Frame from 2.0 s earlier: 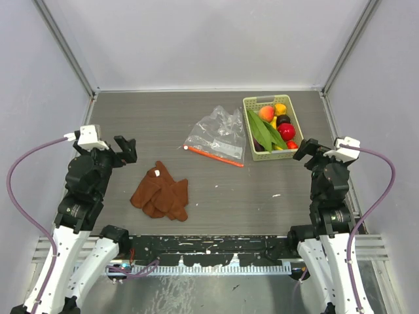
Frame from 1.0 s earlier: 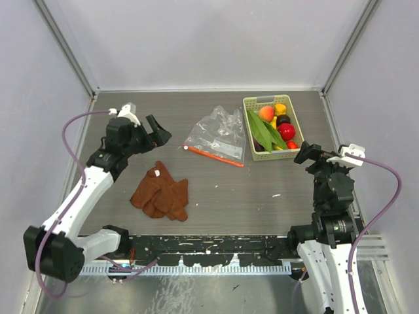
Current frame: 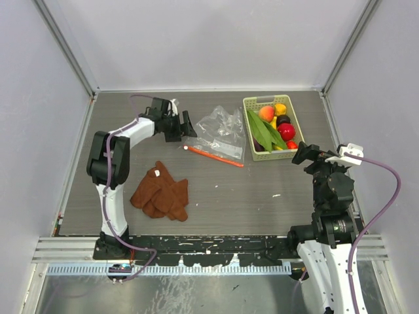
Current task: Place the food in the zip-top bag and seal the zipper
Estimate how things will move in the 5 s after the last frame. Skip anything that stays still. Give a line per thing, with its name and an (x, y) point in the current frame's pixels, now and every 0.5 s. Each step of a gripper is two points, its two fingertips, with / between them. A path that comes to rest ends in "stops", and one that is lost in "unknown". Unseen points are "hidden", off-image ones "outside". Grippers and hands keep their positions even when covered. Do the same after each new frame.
clear zip-top bag with orange zipper: (218, 137) (221, 136) (219, 133) (207, 134) (205, 140) (202, 143) (200, 145) (200, 148) (202, 153) stops
robot's left gripper: (182, 140)/(196, 136) (192, 144)/(196, 143) (192, 144)/(193, 144) (189, 141)/(189, 141) (189, 147)/(190, 147) (188, 147)/(189, 147) (188, 149)/(189, 148) (192, 151)/(193, 151) (189, 150)/(192, 149) (168, 141)/(185, 139) (151, 141)/(174, 138)
robot's right gripper: (302, 141)/(328, 150) (301, 142)/(327, 149) (295, 142)/(321, 148) (274, 144)/(297, 145) (245, 154)/(263, 150) (217, 166)/(234, 153) (214, 170)/(227, 160) (212, 166)/(220, 160) (215, 162)/(215, 162) stops

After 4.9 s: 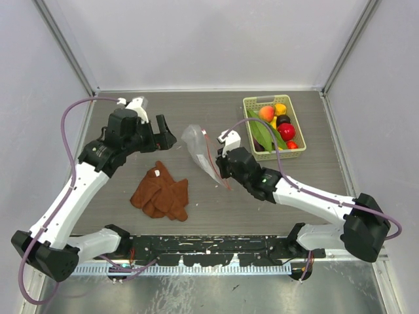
clear zip-top bag with orange zipper: (204, 154) (206, 151) (207, 153) (207, 155) (209, 156) (212, 157) (205, 153) (200, 149) (196, 151) (194, 154) (192, 156)
robot's left gripper: (153, 142)/(175, 139) (159, 151)/(181, 146) (182, 158)/(204, 155) (190, 159)/(210, 157) (184, 161)/(198, 159) (185, 164)/(194, 163) (189, 159)/(190, 159) (179, 146)/(180, 146) (186, 153)/(186, 153) (189, 152)/(189, 152) (177, 145)/(178, 145)
robot's right gripper: (217, 161)/(218, 161) (216, 157)/(216, 157) (215, 160)/(215, 160) (211, 161)/(211, 161) (209, 160)/(209, 160) (207, 161)/(207, 161) (211, 157)/(211, 158) (217, 158)/(218, 158) (198, 153)/(215, 156) (192, 155)/(209, 160) (209, 158)/(226, 161)

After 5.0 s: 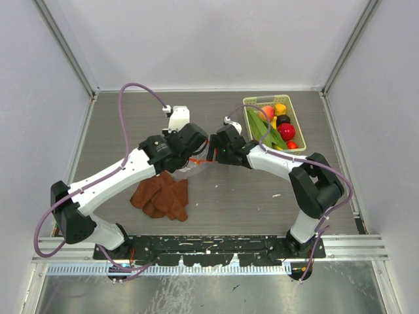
clear zip-top bag with orange zipper: (192, 156) (192, 160) (192, 159) (192, 156) (193, 153) (195, 149) (201, 145) (200, 144) (196, 142) (193, 141) (192, 141)
robot's left gripper: (177, 145)/(178, 145) (184, 147)/(185, 147) (186, 145)/(187, 145) (187, 146)/(188, 146) (190, 142)/(191, 143) (196, 139)/(197, 139) (189, 129)/(190, 129) (188, 134)/(189, 134) (188, 132)/(189, 132) (185, 130)/(186, 130) (185, 130)/(186, 130)
robot's right gripper: (209, 158)/(226, 160) (202, 150)/(220, 152) (207, 144)/(222, 146) (215, 136)/(225, 138) (213, 143)/(228, 143) (205, 151)/(220, 154) (216, 156)/(232, 159) (213, 151)/(230, 151) (229, 132)/(248, 131) (262, 124)/(282, 127) (278, 125)/(293, 137)

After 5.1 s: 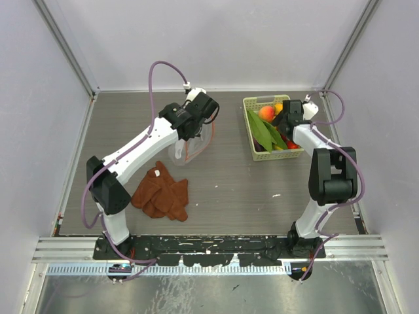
green leafy vegetable: (264, 132) (264, 132) (264, 132) (264, 132) (264, 132) (261, 132) (261, 130) (262, 128) (266, 126) (266, 128) (245, 149)
robot's left gripper: (185, 130)/(186, 130) (185, 132)/(186, 132) (185, 132)/(186, 132) (186, 134)/(187, 134) (186, 135)/(187, 135) (187, 136)/(187, 136) (186, 136)/(187, 136) (186, 135)/(187, 136) (188, 137)/(189, 137) (190, 133)/(191, 134) (195, 132)/(196, 132)
robot's right gripper: (278, 125)/(293, 137) (283, 120)/(294, 136) (275, 123)/(291, 134) (264, 123)/(283, 127) (258, 131)/(271, 132) (253, 135)/(268, 135) (253, 138)/(266, 138) (260, 136)/(262, 136) (265, 126)/(267, 126) (264, 127)/(266, 128) (239, 149)/(241, 149)

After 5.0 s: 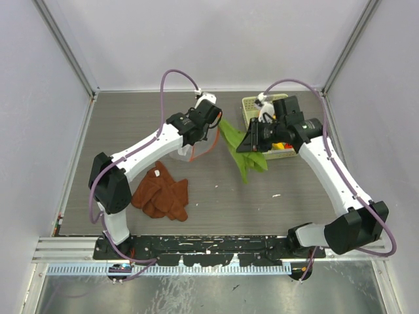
clear zip-top bag with orange zipper: (195, 139) (198, 143) (201, 146) (204, 149) (208, 148) (212, 146) (212, 149) (210, 156) (211, 155) (215, 149) (220, 144)
green leafy vegetable: (244, 150) (231, 160) (228, 157) (223, 156) (221, 155) (222, 154) (220, 157) (216, 164) (215, 163) (217, 156) (222, 151)
robot's left gripper: (196, 132)/(196, 132) (199, 140)/(200, 140) (204, 141)/(205, 141) (212, 146)/(213, 146) (219, 154)/(220, 154) (227, 154)/(228, 154) (225, 156)/(225, 156) (217, 154)/(218, 154) (217, 152)/(218, 151) (216, 150)/(216, 150) (207, 142)/(208, 142)
robot's right gripper: (238, 150)/(240, 151) (224, 158)/(226, 158) (218, 152)/(220, 153) (214, 149)/(216, 150) (214, 148)/(215, 149) (214, 142)/(215, 143) (211, 145)/(217, 151) (215, 145)/(226, 150) (230, 152)/(244, 154) (234, 158)/(235, 158) (236, 134)/(236, 134)

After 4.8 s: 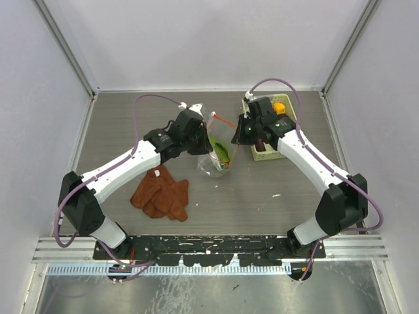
clear zip-top bag with orange zipper: (217, 146) (224, 143) (232, 139) (228, 140) (217, 139) (210, 140) (204, 139) (197, 138) (193, 138) (192, 138) (188, 136)
green leafy vegetable: (219, 152) (227, 149) (235, 146) (230, 148) (215, 146) (204, 148) (197, 148) (192, 145) (191, 145) (190, 147) (185, 143)
robot's left gripper: (211, 148)/(211, 148) (207, 129)/(207, 129) (201, 141)/(202, 141) (206, 141)/(207, 141) (196, 139)/(197, 139) (189, 137)/(190, 137) (188, 136)/(188, 136) (184, 124)/(185, 124) (184, 127)/(185, 128) (183, 127)/(184, 128) (177, 119)/(178, 119)
robot's right gripper: (233, 142)/(234, 142) (243, 127)/(243, 127) (241, 122)/(241, 122) (244, 141)/(245, 141) (236, 133)/(236, 133) (231, 144)/(233, 144) (232, 133)/(249, 132) (255, 126)/(275, 128) (254, 142)/(270, 143) (256, 148)/(267, 148) (256, 148)/(266, 149)

